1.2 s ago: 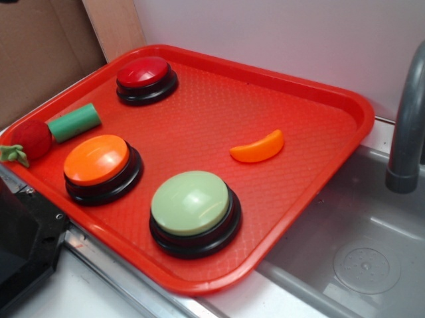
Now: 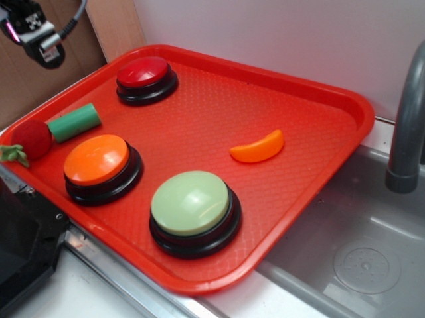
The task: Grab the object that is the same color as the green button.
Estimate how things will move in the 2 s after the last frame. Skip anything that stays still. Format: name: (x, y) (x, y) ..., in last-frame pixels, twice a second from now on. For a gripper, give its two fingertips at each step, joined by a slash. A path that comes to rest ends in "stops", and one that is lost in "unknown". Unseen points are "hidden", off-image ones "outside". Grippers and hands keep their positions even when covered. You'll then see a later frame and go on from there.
green cylinder: (74, 123) (74, 123) (74, 123) (76, 123) (77, 93)
robot's right gripper: (30, 42)/(55, 58) (50, 72)/(72, 88) (73, 107)/(92, 123) (78, 120)/(93, 133) (82, 99)/(99, 109)

